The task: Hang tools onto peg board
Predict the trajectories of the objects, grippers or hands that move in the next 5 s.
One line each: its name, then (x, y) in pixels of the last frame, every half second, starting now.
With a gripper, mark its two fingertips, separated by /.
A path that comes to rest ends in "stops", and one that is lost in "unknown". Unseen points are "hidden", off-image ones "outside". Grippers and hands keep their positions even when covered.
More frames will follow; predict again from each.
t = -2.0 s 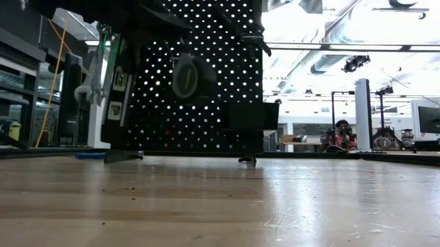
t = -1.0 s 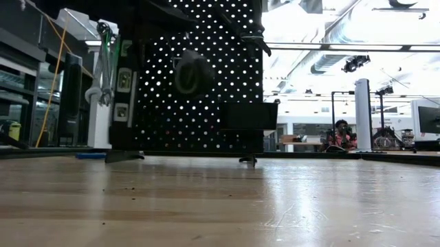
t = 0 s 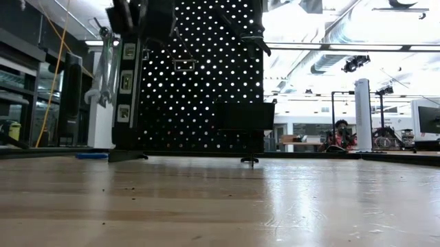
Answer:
gray and black tape measure: hidden hidden (168, 101) (209, 66) (195, 73) (185, 74) (183, 55) (181, 59) (174, 79) (171, 85) (153, 72)
robot's left gripper: outside outside (192, 44)/(192, 44) outside (196, 0)/(196, 0) (192, 22)/(192, 22) (180, 22)/(180, 22) (184, 19)/(184, 19) (183, 30)/(183, 30) (189, 39)/(189, 39) (184, 35)/(184, 35)

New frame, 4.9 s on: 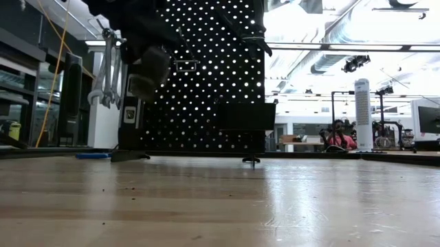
gray and black tape measure: (149, 73) (170, 68) (176, 86) (185, 92) (166, 94) (155, 113) (149, 148) (142, 160) stops
robot's left gripper: (180, 37)/(180, 37) (189, 20)/(189, 20) (184, 33)/(184, 33) (186, 42)/(186, 42) (186, 48)/(186, 48) (184, 55)/(184, 55) (180, 44)/(182, 40) (137, 24)/(138, 16) (104, 53)/(90, 24) (153, 93)/(121, 76) (166, 135)/(138, 144)

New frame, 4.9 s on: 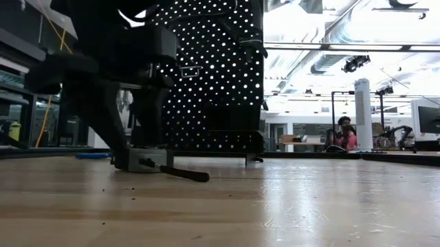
gray and black tape measure: (143, 160) (153, 158) (156, 156) (154, 154) (136, 157) (115, 161) (115, 161) (116, 161) (117, 161) (111, 150) (101, 95)
robot's left gripper: (161, 134)/(131, 139) (184, 119)/(161, 129) (183, 134)/(154, 142) (165, 149)/(128, 151) (155, 158)/(128, 162) (144, 98)/(144, 98) (136, 76)/(128, 72) (141, 108)/(96, 100) (142, 149)/(93, 155) (126, 167)/(93, 171) (122, 126)/(97, 120)

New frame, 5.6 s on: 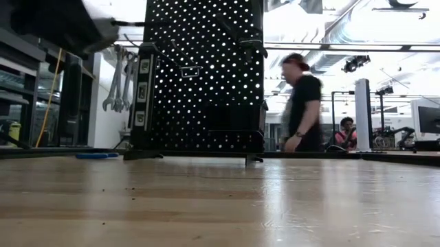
gray and black tape measure: (88, 29) (99, 41) (110, 54) (107, 44) (107, 43) (108, 46) (114, 36) (122, 37) (106, 22) (87, 2) hidden
robot's left gripper: (95, 47)/(105, 33) (118, 43)/(134, 31) (107, 65)/(125, 54) (104, 51)/(123, 35) (106, 54)/(126, 40) (108, 58)/(129, 46) (113, 48)/(133, 33) (125, 46)/(144, 33) (117, 44)/(136, 27) outside outside

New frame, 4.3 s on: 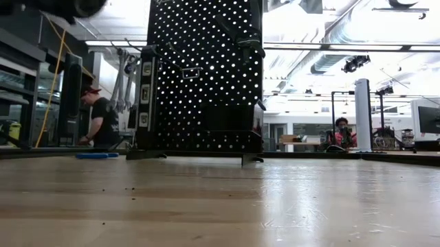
robot's left gripper: (87, 10)/outside outside outside outside outside outside outside outside outside outside (91, 34)/(113, 14)

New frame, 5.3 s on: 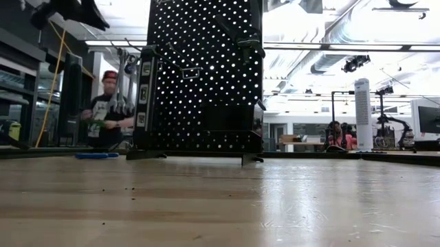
black pegboard with tools: (203, 71) (203, 71) (205, 71) (207, 71) (210, 70) (220, 69) (231, 66) (237, 63) stops
robot's left gripper: (110, 23)/(112, 22) (122, 29)/(122, 29) (144, 36)/(144, 36) (156, 39)/(156, 39) (158, 42)/(158, 42) (163, 35)/(163, 35) (168, 24)/(168, 24) (172, 6)/(172, 6) stops
robot's right gripper: outside outside outside outside outside outside outside outside (258, 24)/(258, 24) (236, 20)/(236, 20) (240, 26)/(240, 26)

